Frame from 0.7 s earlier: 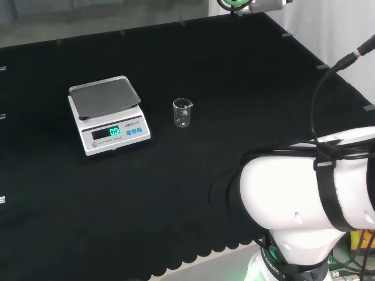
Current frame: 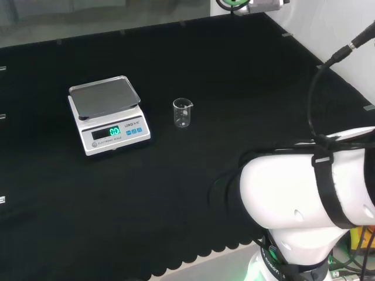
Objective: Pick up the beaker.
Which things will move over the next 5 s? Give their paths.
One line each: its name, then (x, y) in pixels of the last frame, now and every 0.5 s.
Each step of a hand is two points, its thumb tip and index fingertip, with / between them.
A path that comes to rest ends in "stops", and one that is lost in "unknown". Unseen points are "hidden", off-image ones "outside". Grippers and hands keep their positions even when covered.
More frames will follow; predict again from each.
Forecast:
robot hand: outside outside (166, 12)/(219, 16) (165, 29)/(214, 32) (166, 52)/(210, 52) (166, 74)/(206, 73) (164, 87)/(201, 85) (162, 100)/(196, 98) (164, 107)/(195, 105) (167, 114)/(194, 110) (168, 115)/(191, 111)

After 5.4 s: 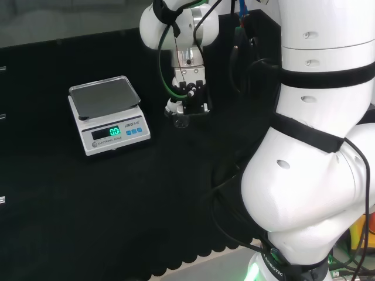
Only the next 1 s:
clear glass beaker: (181, 114) (182, 106) (182, 81)
robot hand: (168, 115)/(189, 112) (169, 105)/(190, 104) (169, 81)/(191, 79)

